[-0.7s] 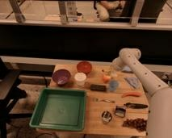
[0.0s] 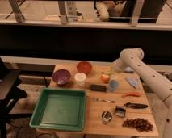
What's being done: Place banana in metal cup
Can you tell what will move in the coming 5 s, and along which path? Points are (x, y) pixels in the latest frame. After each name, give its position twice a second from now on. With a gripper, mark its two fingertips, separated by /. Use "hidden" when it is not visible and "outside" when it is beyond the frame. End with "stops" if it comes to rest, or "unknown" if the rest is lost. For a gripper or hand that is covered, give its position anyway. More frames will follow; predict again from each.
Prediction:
yellow banana: (111, 72) (112, 76) (113, 79) (114, 83) (115, 86) (116, 90) (117, 93) (118, 97) (119, 100) (119, 103) (118, 103)
robot's right gripper: (111, 72)/(110, 71) (111, 73)/(111, 72) (112, 74)/(111, 73) (113, 77)/(112, 76) (113, 79)/(113, 78) (114, 81)/(113, 80) (116, 85)/(116, 84) (118, 90)/(118, 89) (119, 95)/(119, 94) (121, 103)/(120, 102) (119, 108)/(118, 107)

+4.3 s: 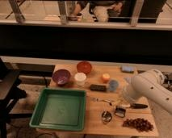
yellow banana: (120, 103) (118, 103) (116, 103) (115, 104) (113, 104) (111, 104) (109, 105) (107, 105) (106, 105) (104, 106) (102, 105)
robot's right gripper: (121, 100)/(120, 99) (120, 106)/(119, 105) (118, 110)/(117, 109) (114, 113)/(113, 112) (112, 115)/(111, 114) (110, 115)/(109, 114) (109, 114)/(108, 113) (107, 109)/(106, 108) (106, 105)/(105, 104) (104, 105)/(103, 104) (102, 104)/(100, 103)

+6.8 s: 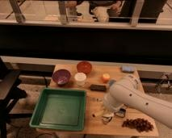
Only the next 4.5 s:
yellow banana: (104, 112) (107, 112) (107, 113) (107, 114) (106, 115) (105, 116) (105, 116) (103, 117) stops
robot's right gripper: (104, 110)/(103, 109) (106, 111)/(105, 110) (107, 110)/(106, 109) (107, 113)/(106, 112) (106, 114)/(105, 113) (105, 115)/(104, 114) (109, 119)/(99, 109) (113, 122)/(97, 106) (113, 122)/(97, 106) (113, 119)/(97, 103)

